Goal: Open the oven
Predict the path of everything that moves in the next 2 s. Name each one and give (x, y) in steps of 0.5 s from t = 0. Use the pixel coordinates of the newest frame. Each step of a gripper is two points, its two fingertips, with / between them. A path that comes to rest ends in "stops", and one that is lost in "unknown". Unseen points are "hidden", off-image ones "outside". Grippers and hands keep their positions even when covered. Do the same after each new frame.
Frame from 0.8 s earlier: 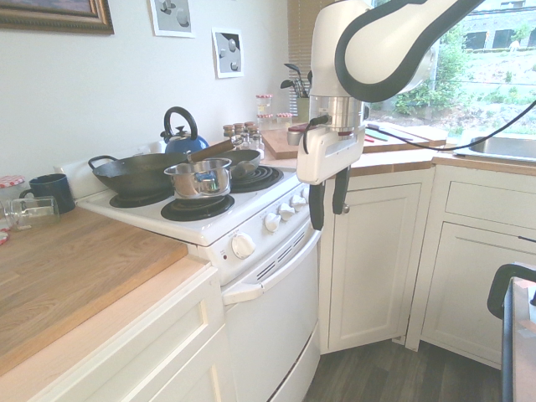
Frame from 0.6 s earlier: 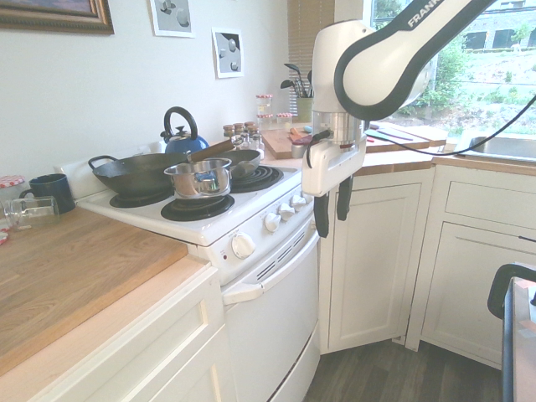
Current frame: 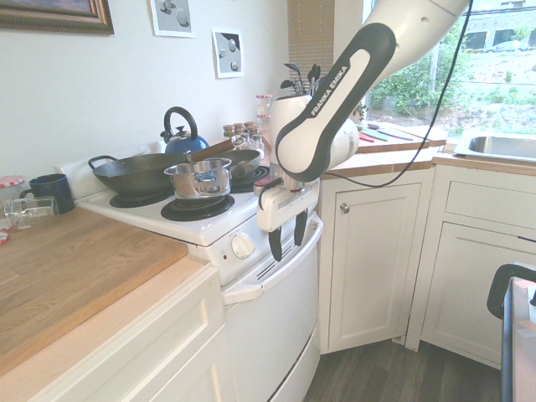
white oven door: (275, 313) (275, 313) (275, 313) (279, 315) (303, 328)
robot gripper: (278, 261)/(297, 245) (268, 266)/(285, 250) (279, 262)/(296, 248) (294, 267)/(309, 253) (348, 290)/(361, 274)

